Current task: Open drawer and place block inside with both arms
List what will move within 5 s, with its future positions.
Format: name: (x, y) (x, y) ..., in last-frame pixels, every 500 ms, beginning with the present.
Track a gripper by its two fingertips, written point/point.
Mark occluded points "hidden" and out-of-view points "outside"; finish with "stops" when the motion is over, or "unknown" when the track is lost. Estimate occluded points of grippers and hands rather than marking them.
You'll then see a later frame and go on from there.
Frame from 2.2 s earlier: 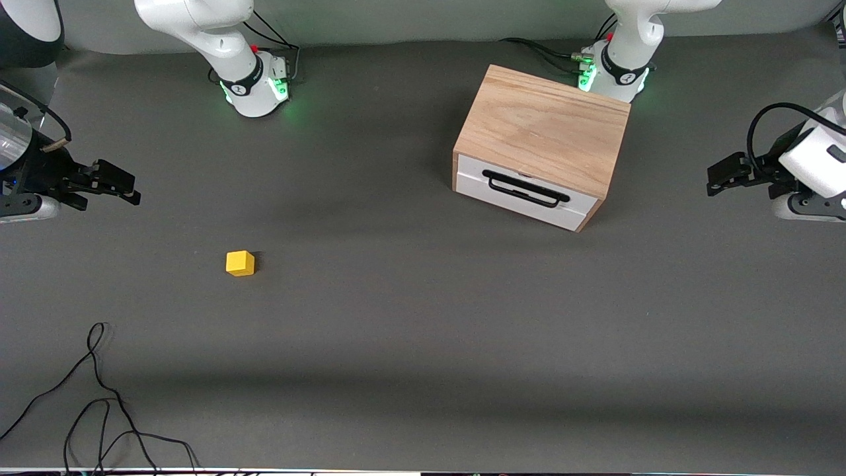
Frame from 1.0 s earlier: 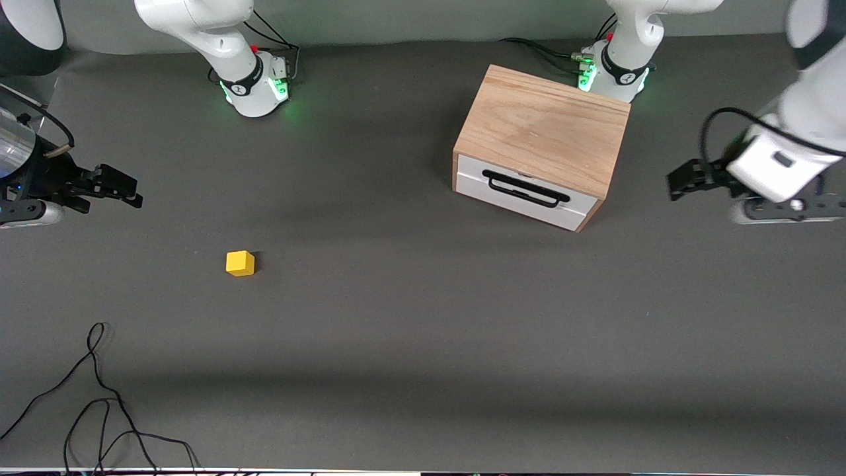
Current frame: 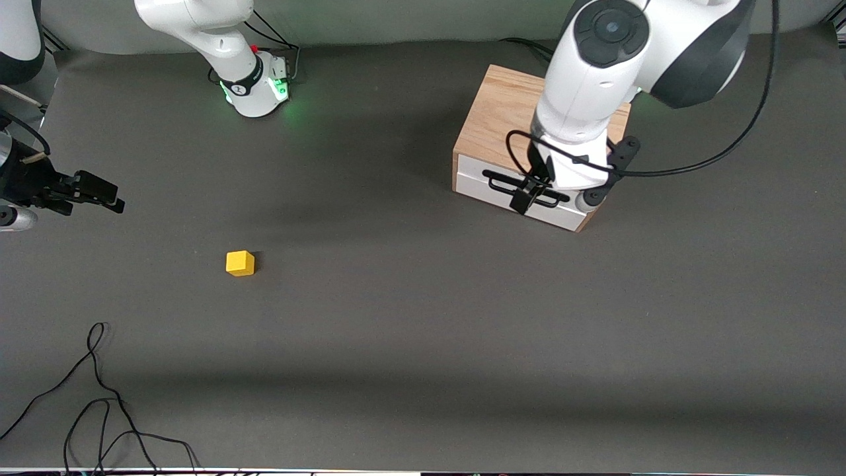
white-fronted drawer with black handle: (534, 168) (534, 168) (534, 168) (534, 168) (534, 168) (534, 168) (534, 168) (533, 171) (531, 175) (529, 178) (526, 185)
robot's left gripper: (522, 208)/(549, 172) (525, 197)/(547, 157) (523, 196)/(545, 157) (515, 218)/(534, 182) (513, 224)/(531, 189) (512, 226)/(529, 192) (511, 227)/(528, 193) (507, 228)/(524, 195) (506, 232)/(522, 199) (501, 244)/(517, 210) (496, 256)/(511, 222)
robot's right gripper: (72, 210)/(120, 208) (64, 210)/(112, 209) (70, 215)/(117, 214) (69, 215)/(117, 214) (65, 215)/(113, 215) (64, 216)/(112, 215) (59, 216)/(106, 216) (39, 212)/(87, 214) (51, 211)/(96, 212) (68, 219)/(112, 220) (73, 220)/(117, 220)

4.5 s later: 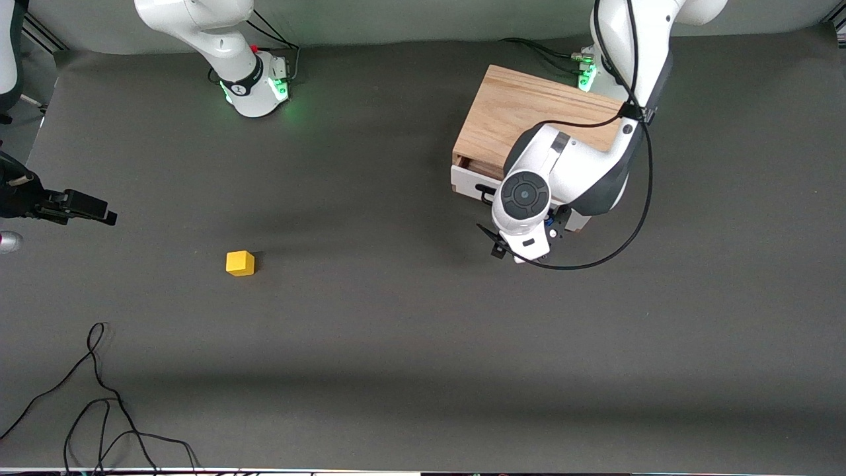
white-fronted drawer with black handle: (529, 178) (525, 186) (522, 193) (517, 204) (512, 216) stops
robot's left gripper: (501, 245)/(517, 211) (495, 257)/(510, 222) (493, 262)/(508, 227) (488, 273)/(503, 239) (480, 287)/(495, 252) (473, 301)/(488, 266) (480, 319)/(494, 282) (532, 344)/(549, 306) (597, 322)/(627, 289) (665, 290)/(705, 265) (688, 252)/(734, 237)

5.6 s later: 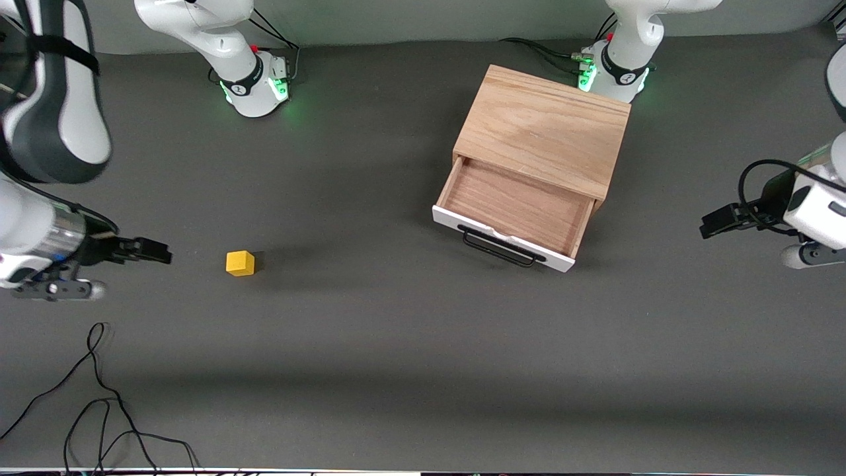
yellow block: (241, 263) (241, 263) (241, 263) (241, 263) (241, 263) (236, 264) (260, 263) (324, 249) (415, 230) (486, 202) (494, 198)
robot's left gripper: (705, 233)/(756, 225) (718, 216)/(773, 217) (721, 207)/(778, 210) (723, 206)/(781, 209) (722, 204)/(779, 208) (720, 201)/(777, 206) (721, 196)/(779, 205) stops
robot's right gripper: (124, 258)/(167, 258) (169, 271)/(207, 271) (200, 264)/(235, 262) (216, 263)/(250, 260) (223, 266)/(254, 263) (226, 268)/(246, 266) (243, 266)/(267, 266) (308, 257)/(331, 263) (408, 227)/(432, 234) (476, 198)/(500, 203) (482, 199)/(504, 204)

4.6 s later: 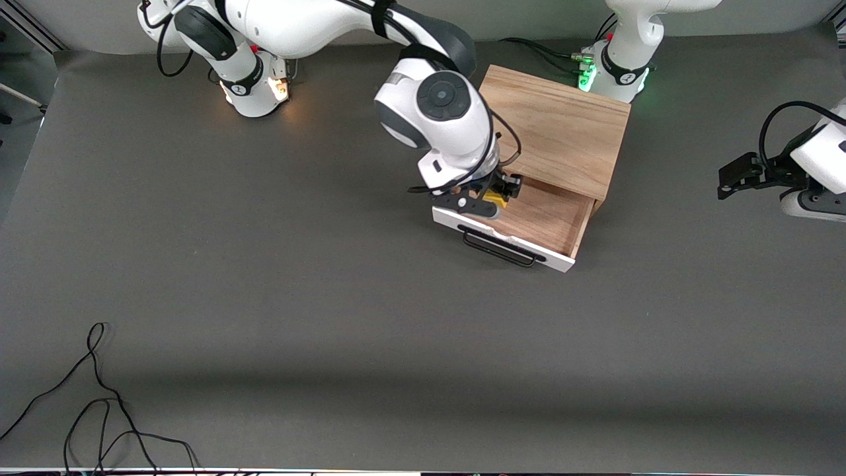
robot's right gripper: (481, 193)/(505, 198) (482, 199)/(505, 203) (480, 201)/(502, 206) (479, 201)/(503, 207) (479, 195)/(516, 205) (434, 206)/(477, 218) (286, 239)/(333, 249) (125, 243)/(172, 253) (82, 225)/(130, 233) (89, 213)/(135, 219) (93, 214)/(140, 216)

